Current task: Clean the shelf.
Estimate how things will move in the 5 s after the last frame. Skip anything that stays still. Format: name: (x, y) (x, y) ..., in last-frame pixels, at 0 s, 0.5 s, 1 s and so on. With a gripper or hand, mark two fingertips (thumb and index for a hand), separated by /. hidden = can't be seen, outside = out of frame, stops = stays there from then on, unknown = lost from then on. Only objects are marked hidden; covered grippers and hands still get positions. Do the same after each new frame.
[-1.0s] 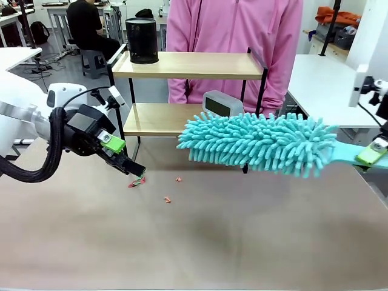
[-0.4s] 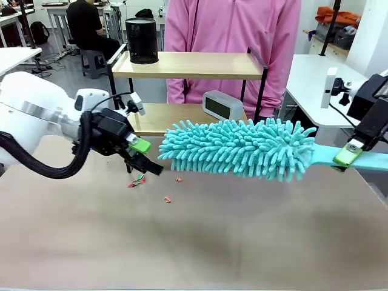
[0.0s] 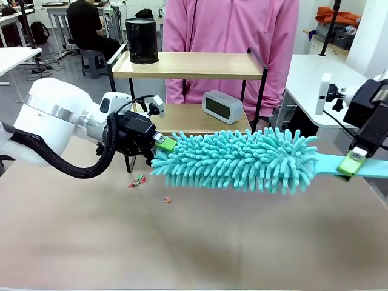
turquoise microfiber duster: (268, 162) (270, 178) (271, 180) (272, 184) (272, 185) (272, 186) (266, 190) (242, 185) (175, 116) (85, 52) hidden
robot's left gripper: (176, 150)/(186, 171) (173, 153)/(188, 178) (194, 174)/(207, 197) (202, 201)/(207, 208) (202, 206)/(202, 207) (200, 205)/(203, 209) (192, 205)/(195, 210) (151, 203)/(156, 207) (108, 160)/(115, 164) (8, 100)/(18, 102) outside
robot's right gripper: (344, 178)/(347, 174) (359, 192)/(362, 188) (361, 191)/(364, 187) (365, 190)/(368, 186) (365, 191)/(368, 187) (360, 196)/(375, 175) (365, 190)/(386, 159) (385, 144)/outside outside outside outside

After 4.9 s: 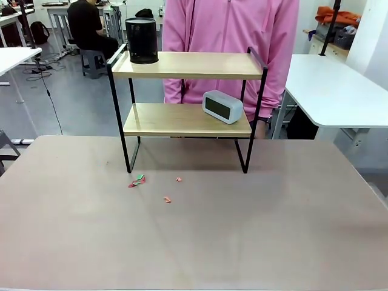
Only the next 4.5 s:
turquoise microfiber duster: hidden (9, 86) (28, 94) (32, 94) (32, 94) (40, 86) (91, 47) (151, 28) (176, 32) (181, 32)
hand on the left: outside outside (68, 61)/(80, 89) (70, 63)/(77, 75) (71, 63)/(76, 72) (78, 61)/(82, 70) (112, 69)/(115, 76) (159, 78)/(162, 87) (182, 84)/(186, 95) (187, 86)/(190, 96)
robot's left gripper: outside outside (26, 105)/(29, 111) (18, 103)/(22, 109) (13, 98)/(24, 114) (9, 94)/(24, 116) (7, 88)/(31, 122) (74, 100)/(87, 132) (85, 107)/(94, 138) (83, 105)/(93, 136)
robot's right gripper: outside outside outside outside outside outside outside (320, 159)/(326, 123) (298, 162)/(302, 127) (304, 163)/(309, 128)

